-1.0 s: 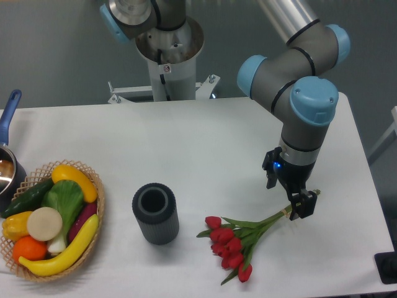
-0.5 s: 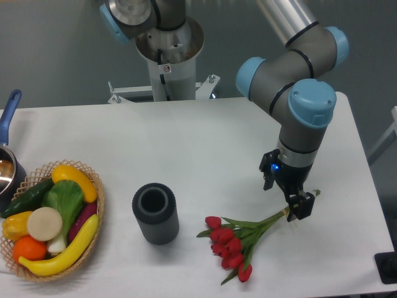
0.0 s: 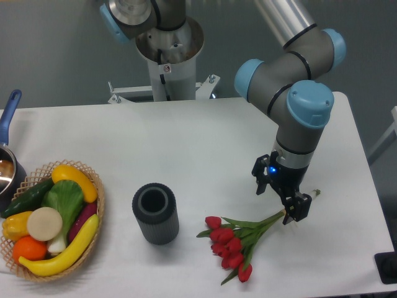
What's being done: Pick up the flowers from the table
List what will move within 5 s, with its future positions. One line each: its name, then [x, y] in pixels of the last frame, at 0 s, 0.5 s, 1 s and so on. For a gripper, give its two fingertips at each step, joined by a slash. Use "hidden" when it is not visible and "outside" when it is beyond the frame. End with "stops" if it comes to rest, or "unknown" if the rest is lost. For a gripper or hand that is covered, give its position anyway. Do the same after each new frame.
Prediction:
bouquet of red tulips: [249, 237] [249, 237] [249, 237] [249, 237] [249, 237] [249, 237] [249, 240] [249, 243] [249, 246] [243, 242] [231, 222]
gripper: [286, 221]/[261, 194] [273, 228]/[246, 204] [274, 235]/[246, 212] [275, 238]/[249, 214] [281, 235]/[255, 212] [279, 236]/[257, 216] [272, 232]/[261, 222] [267, 229]/[262, 225] [277, 230]/[272, 226] [270, 225]/[263, 221] [250, 210]/[242, 205]

